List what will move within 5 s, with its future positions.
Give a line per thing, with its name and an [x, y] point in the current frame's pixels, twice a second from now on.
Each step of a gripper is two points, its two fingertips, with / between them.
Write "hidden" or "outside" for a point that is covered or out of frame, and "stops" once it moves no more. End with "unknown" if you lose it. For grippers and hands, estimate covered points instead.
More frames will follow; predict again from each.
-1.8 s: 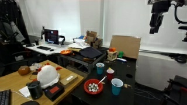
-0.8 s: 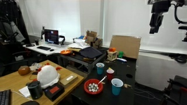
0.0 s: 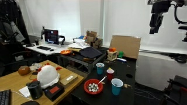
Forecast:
gripper: [155, 33]/[151, 34] [144, 39]/[140, 40] [126, 51]/[122, 53] [114, 62]/[109, 65] [108, 68]/[103, 71] [108, 74]/[106, 78] [105, 75]/[107, 80] [106, 74]/[109, 80] [102, 76]/[105, 82] [101, 76]/[105, 82] [103, 75]/[108, 81]

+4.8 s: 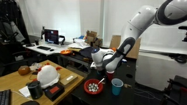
gripper: [102, 76]/[107, 82] [104, 76]/[108, 81] [104, 77]/[106, 79] [105, 77]/[105, 78] [106, 77]/[106, 78] [107, 77]/[108, 77] [111, 77]/[111, 78] [109, 75]/[111, 78] [106, 72]/[109, 78] [104, 74]/[107, 80] [103, 77]/[104, 80]

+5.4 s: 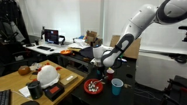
metal fork: [100, 81] [100, 80] [101, 79] [103, 80] [104, 80] [104, 80] [103, 80] [101, 81] [98, 81] [98, 80] [99, 78]
gripper: [103, 78]/[103, 79] [103, 78]/[103, 78] [103, 77]/[103, 77] [105, 77]/[105, 77] [106, 76]/[107, 77] [107, 77]/[107, 77] [105, 77]/[105, 77] [103, 78]/[104, 78] [101, 79]/[101, 79] [100, 77]/[100, 78] [102, 75]/[102, 75]

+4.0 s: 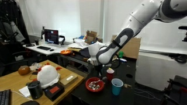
metal fork: [98, 81] [98, 80] [99, 78] [99, 77] [99, 78] [100, 76] [99, 74] [102, 75] [103, 76] [103, 77] [102, 79]
gripper: [101, 79]/[101, 79] [100, 77]/[100, 78] [102, 75]/[102, 75] [103, 75]/[103, 76] [103, 75]/[103, 75] [103, 73]/[104, 73] [102, 71]/[103, 72] [105, 73]/[105, 73] [106, 74]/[106, 74] [107, 73]/[108, 74] [106, 76]/[106, 77]

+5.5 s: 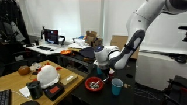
metal fork: [104, 81] [106, 82] [106, 83] [106, 84] [107, 84] [106, 84] [105, 84] [104, 84] [103, 83] [101, 81] [101, 80]
gripper: [108, 78]/[108, 78] [109, 80]/[109, 80] [109, 80]/[110, 81] [109, 81]/[109, 82] [110, 81]/[110, 82] [110, 81]/[110, 82] [109, 81]/[109, 82] [107, 82]/[107, 83] [105, 82]/[105, 82] [103, 79]/[103, 80] [105, 79]/[105, 80]

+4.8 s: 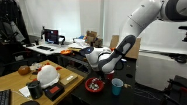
metal fork: [100, 79] [103, 82] [105, 82] [106, 82] [106, 82] [106, 82] [106, 82] [106, 82] stops
gripper: [104, 79]/[104, 79] [106, 81]/[106, 81] [108, 81]/[108, 81] [109, 80]/[109, 80] [108, 81]/[109, 81] [108, 80]/[109, 82] [104, 77]/[106, 83] [107, 76]/[110, 83] [108, 78]/[109, 83] [108, 80]/[108, 81] [107, 79]/[108, 80]

